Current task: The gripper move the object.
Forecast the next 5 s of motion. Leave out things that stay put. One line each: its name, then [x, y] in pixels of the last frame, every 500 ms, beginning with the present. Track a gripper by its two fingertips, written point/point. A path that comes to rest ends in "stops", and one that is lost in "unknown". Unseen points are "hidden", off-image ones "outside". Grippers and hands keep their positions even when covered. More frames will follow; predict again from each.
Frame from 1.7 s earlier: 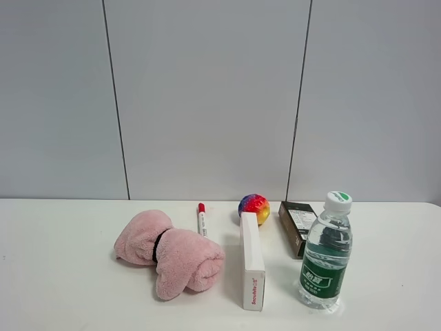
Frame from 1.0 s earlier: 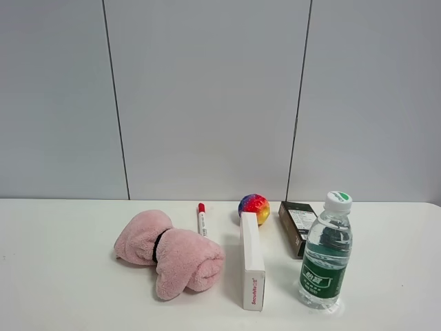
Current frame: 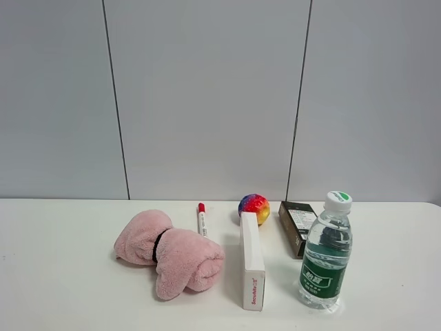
black two-finger gripper: outside outside outside [212, 170]/[264, 173] [212, 200]/[265, 203] [217, 221]/[271, 224] [222, 237]/[275, 242] [220, 243]/[271, 252] [220, 245]/[269, 255] [219, 248]/[268, 261] [222, 251]/[266, 264]

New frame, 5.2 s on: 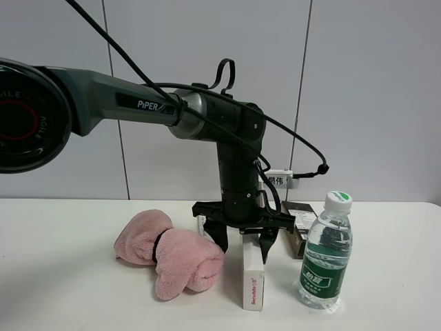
white cardboard box with red lettering: [252, 259] [245, 259] [256, 224] [267, 188] [249, 118] [181, 97] [110, 151] [86, 182] [80, 206] [88, 221] [92, 232]
black two-finger gripper: [225, 252]/[265, 263] [241, 250]/[258, 259] [253, 214]/[270, 222] [265, 177]/[281, 184] [246, 108]/[263, 114] [179, 88]/[196, 95] [110, 145]/[127, 152] [87, 175]/[104, 182] [80, 197]/[97, 204] [88, 210]/[105, 217] [91, 221]/[108, 227]

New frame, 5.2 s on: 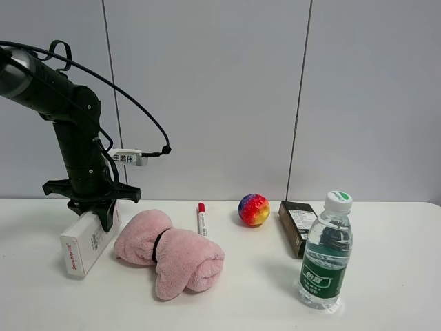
black two-finger gripper: [90, 225]/[107, 232] [93, 226]/[110, 233] [96, 228]/[113, 235] [88, 227]/[116, 234] [73, 191]/[111, 198] [54, 128]/[96, 134] outside outside outside outside outside

